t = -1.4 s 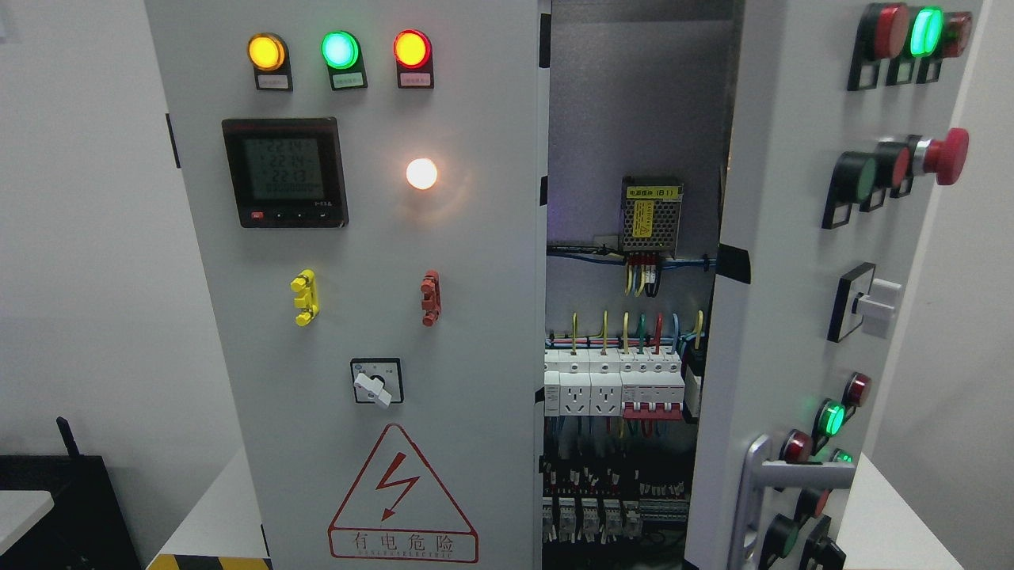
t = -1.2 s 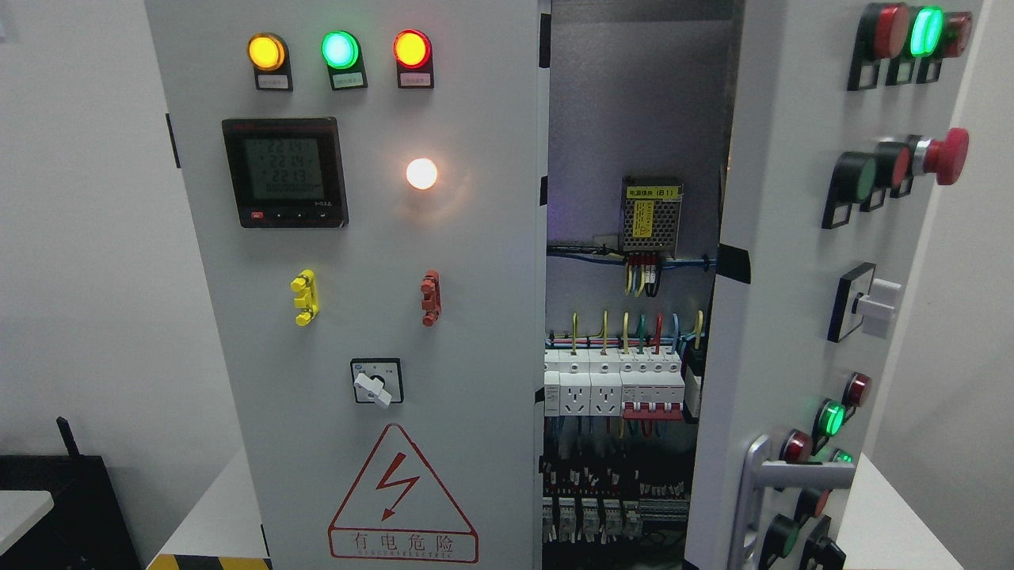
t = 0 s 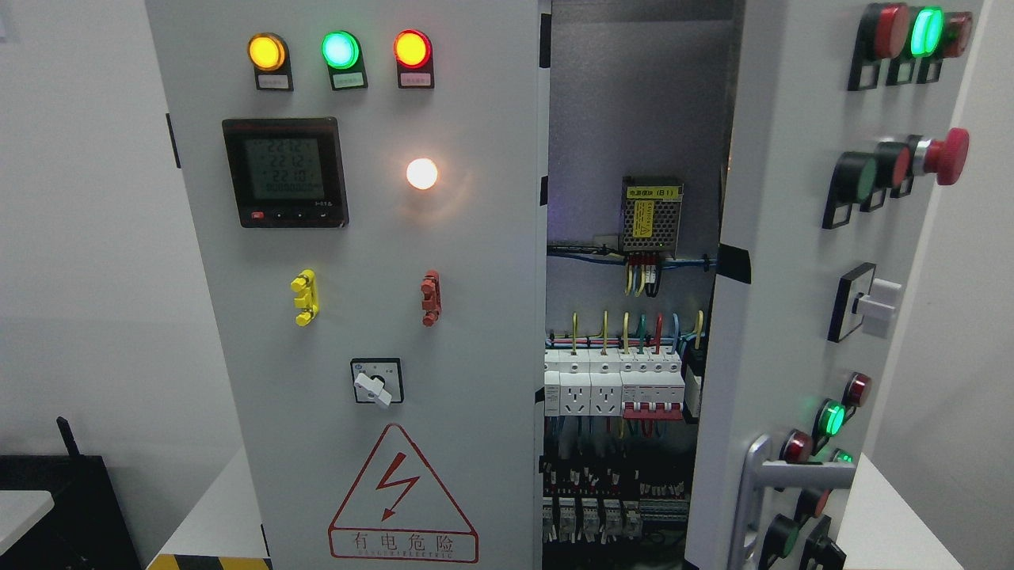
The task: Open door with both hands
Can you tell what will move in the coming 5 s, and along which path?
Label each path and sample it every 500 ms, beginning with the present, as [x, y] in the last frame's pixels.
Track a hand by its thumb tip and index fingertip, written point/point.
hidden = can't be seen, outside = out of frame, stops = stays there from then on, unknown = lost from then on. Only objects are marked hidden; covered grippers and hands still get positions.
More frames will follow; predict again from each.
left hand: outside outside outside outside outside [0, 366]/[32, 387] [0, 315]/[85, 340] [0, 348]/[101, 372] [31, 313]/[211, 334] [185, 258]/[364, 293] [363, 205]/[525, 260]

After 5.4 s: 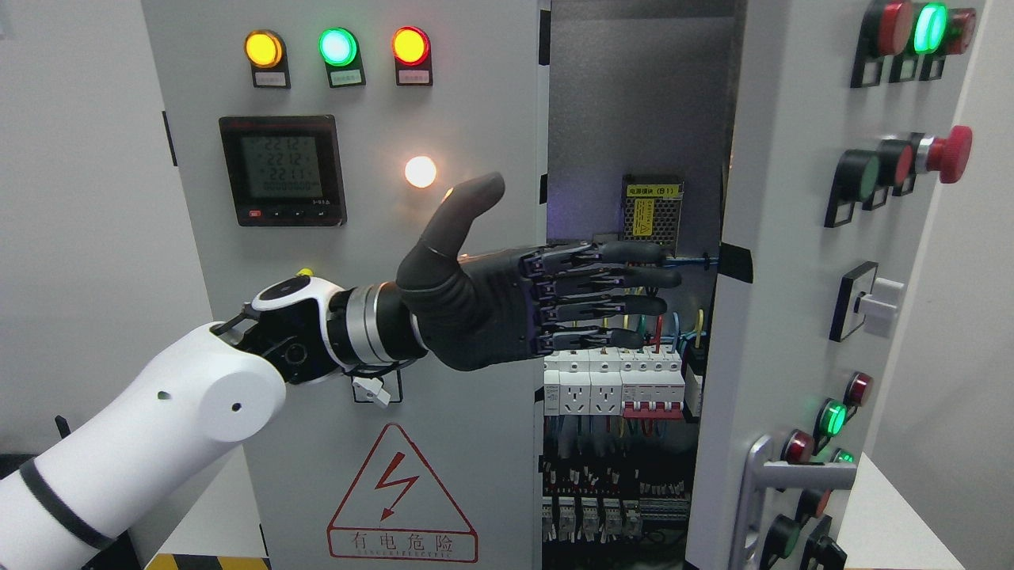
grey cabinet door with push buttons and handle: [837, 279] [837, 279] [873, 281] [914, 287] [947, 296] [963, 303] [972, 309] [977, 313] stops
left hand: [499, 182]/[664, 253] [592, 196]/[738, 266] [689, 191]/[825, 271] [767, 193]/[918, 285] [864, 210]/[998, 308] [958, 230]/[1012, 333] [1012, 244]/[1012, 358] [1012, 258]/[1012, 384] [1012, 284]/[1012, 411] [1012, 309]/[1012, 436] [956, 341]/[972, 457]

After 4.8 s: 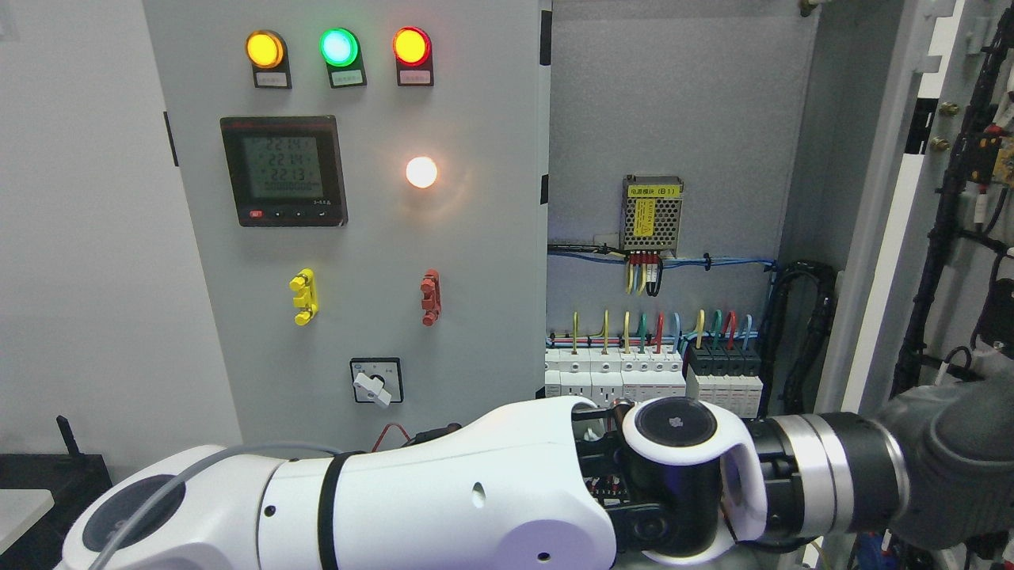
left hand: [1012, 325]/[1012, 451] [864, 367]/[904, 465] [713, 409]/[794, 479] [563, 451]/[683, 492] [467, 502]/[589, 527] outside outside outside outside outside outside

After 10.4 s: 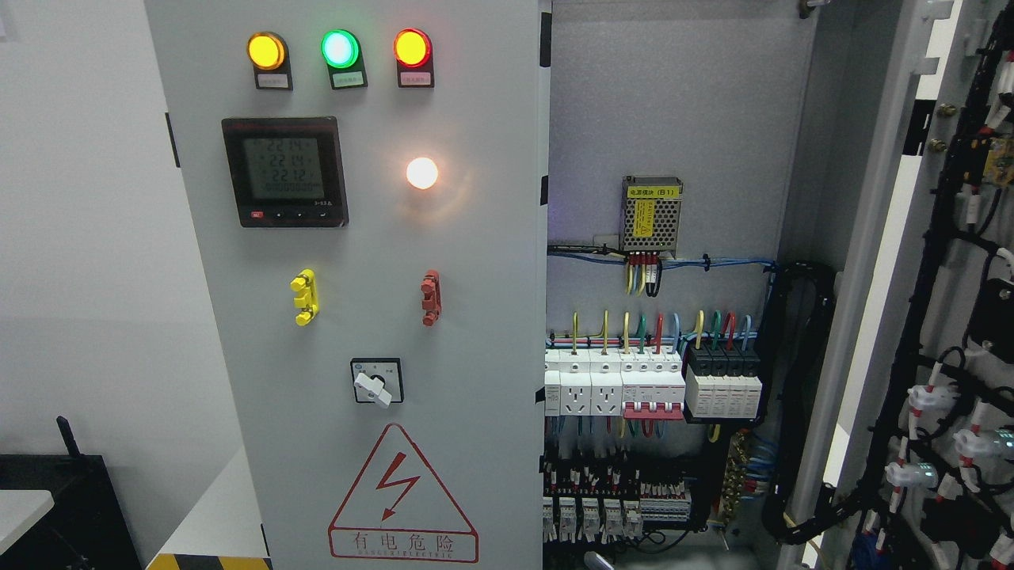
right hand: [588, 556]/[555, 568] [580, 508]/[545, 549] [588, 473]/[553, 513] [581, 458]/[550, 497] [578, 445]/[547, 488] [577, 442]/[545, 485] [574, 440]/[543, 483] [570, 438]/[541, 481] [563, 437]/[534, 478] [561, 435]/[531, 474] [556, 429]/[526, 467]

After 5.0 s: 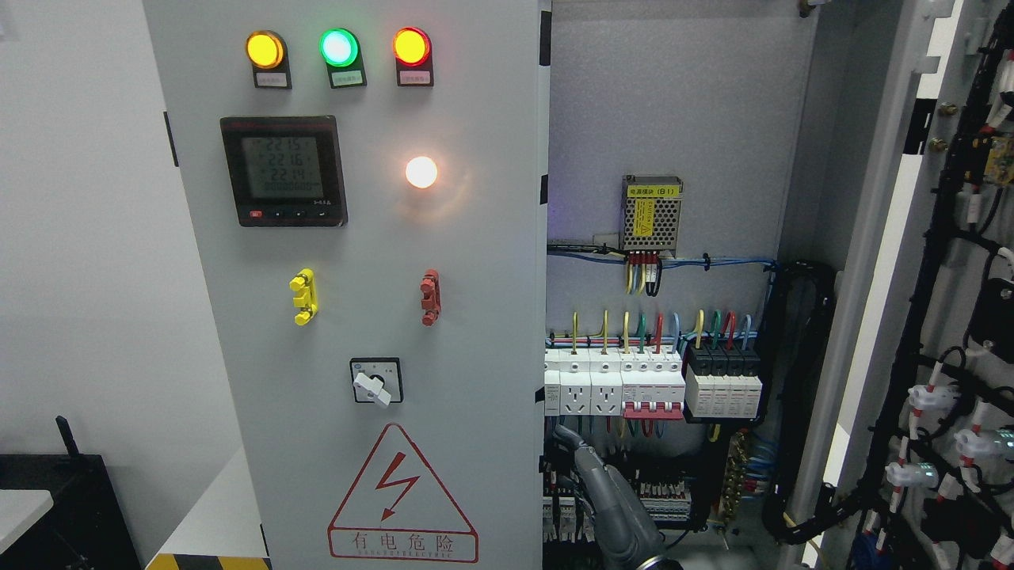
right hand: [556, 429]/[526, 467] [551, 427]/[522, 466] [547, 426]/[519, 465] [542, 424]/[515, 464] stops

